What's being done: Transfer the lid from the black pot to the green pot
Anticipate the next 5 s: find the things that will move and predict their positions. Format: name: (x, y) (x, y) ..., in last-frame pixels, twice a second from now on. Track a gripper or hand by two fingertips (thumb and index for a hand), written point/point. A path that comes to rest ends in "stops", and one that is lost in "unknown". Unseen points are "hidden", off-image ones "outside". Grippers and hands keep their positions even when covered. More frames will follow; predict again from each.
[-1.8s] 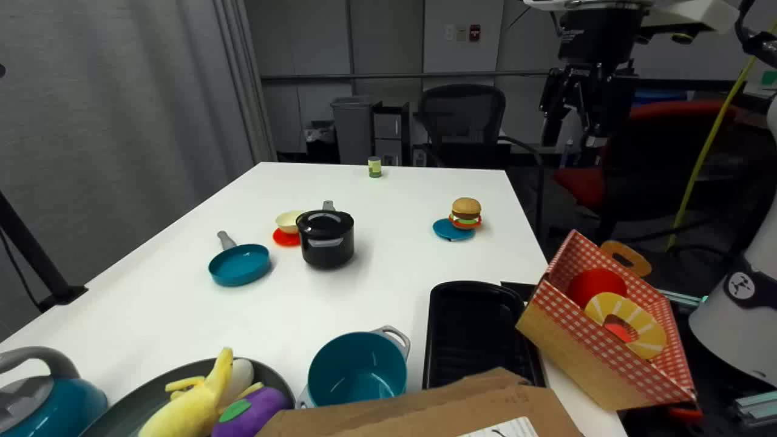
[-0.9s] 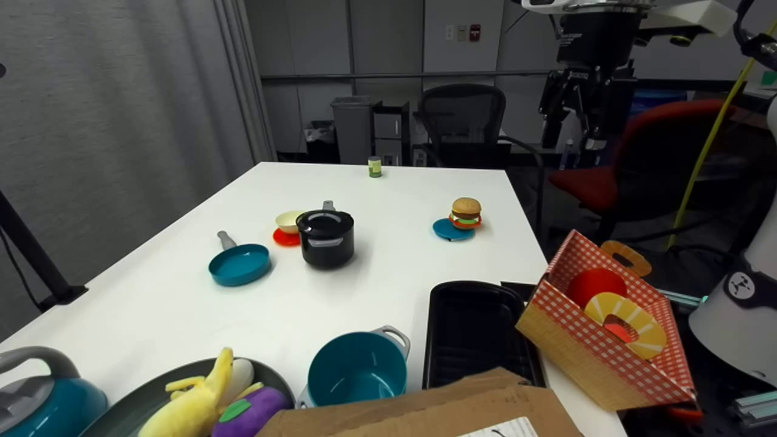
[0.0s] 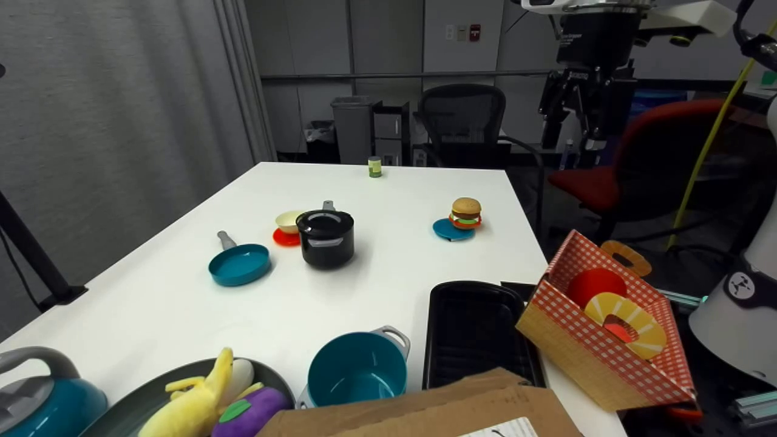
human hand: outside outside outside outside outside (733, 132)/(705, 148) outside outside outside (762, 138)/(738, 151) (748, 142)/(725, 159)
gripper: (547, 147)/(579, 166) (547, 147)/(579, 166) (547, 148)/(579, 167) (531, 161)/(558, 182) (497, 175)/(514, 197) (464, 179)/(470, 201) (426, 173)/(425, 194) (411, 168)/(406, 190) (411, 169)/(406, 190) (399, 174)/(392, 197) (375, 180)/(366, 203)

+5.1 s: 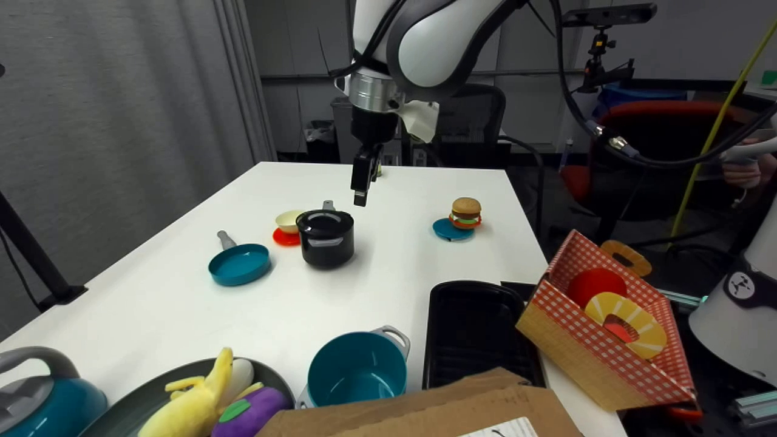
human hand: (743, 143)/(721, 161) (732, 147)/(711, 165) (722, 151)/(700, 170) (718, 155)/(697, 173) (720, 159)/(699, 176) (721, 162)/(700, 178) (725, 163)/(701, 177) (758, 147)/(731, 161) outside outside outside
gripper: (370, 180)/(360, 204) (352, 182)/(339, 205) (341, 185)/(327, 207) (334, 187)/(319, 209) (335, 199)/(321, 223) (334, 206)/(322, 227) (328, 214)/(324, 221) (326, 214)/(324, 219) (317, 208)/(315, 213) (321, 215)/(320, 220) (333, 228)/(334, 233)

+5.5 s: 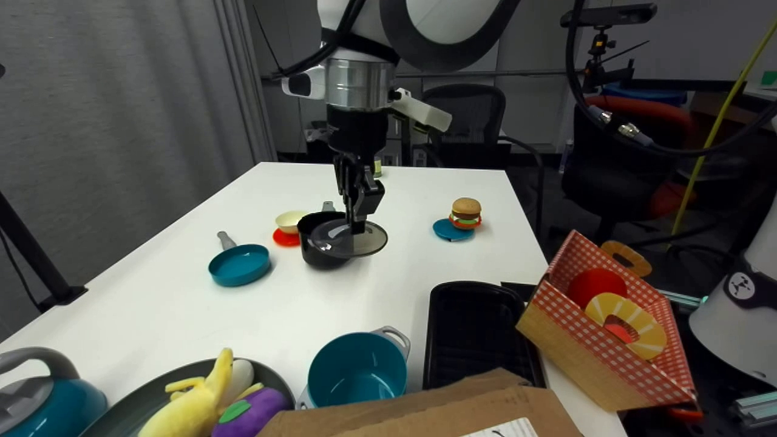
glass pot lid: (348, 238) (349, 266) (351, 294) (360, 324) (371, 345) (376, 347) (377, 352) stops
gripper: (353, 226)/(356, 231) (353, 245)/(358, 250) (352, 277)/(359, 283) (360, 306)/(369, 311) (370, 323)/(380, 328) (375, 325)/(385, 330) (375, 331)/(385, 336) (377, 340)/(387, 345) (375, 341)/(386, 347) (358, 331)/(403, 352) (350, 320)/(409, 347)

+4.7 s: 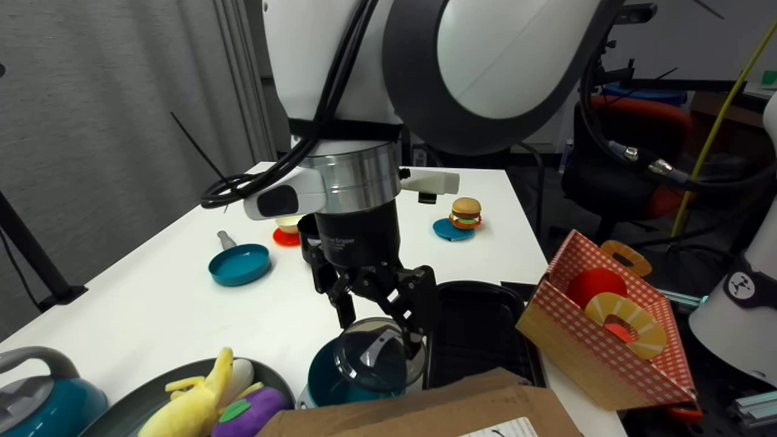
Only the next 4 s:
gripper: (350, 323)/(410, 350) (349, 313)/(406, 340) (343, 271)/(394, 295) (335, 230)/(369, 258) (337, 219)/(352, 251) (353, 203)/(362, 235) (384, 183)/(393, 211) (414, 167)/(425, 192) (442, 153)/(456, 176)

